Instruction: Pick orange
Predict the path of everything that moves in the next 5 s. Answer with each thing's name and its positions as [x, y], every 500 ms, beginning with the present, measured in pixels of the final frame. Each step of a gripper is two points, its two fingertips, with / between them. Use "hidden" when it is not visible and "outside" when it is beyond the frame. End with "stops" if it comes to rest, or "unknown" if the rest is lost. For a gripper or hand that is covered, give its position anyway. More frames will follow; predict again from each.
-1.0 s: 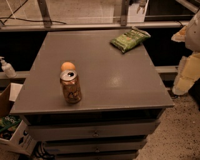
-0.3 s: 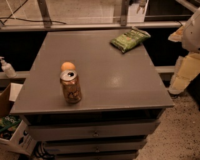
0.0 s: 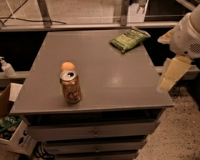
orange: [68, 68] [68, 68] [68, 68] [68, 68] [68, 68] [68, 68] [68, 68] [68, 68] [68, 68] [69, 64] [69, 59]
robot gripper: [160, 90]/[158, 40] [132, 87]/[133, 42] [107, 83]/[109, 43] [91, 84]/[95, 44] [87, 84]/[90, 43] [81, 83]/[84, 42] [74, 81]/[79, 42] [68, 80]/[75, 46] [62, 79]/[72, 50] [62, 70]/[68, 56] [63, 64]/[69, 53]

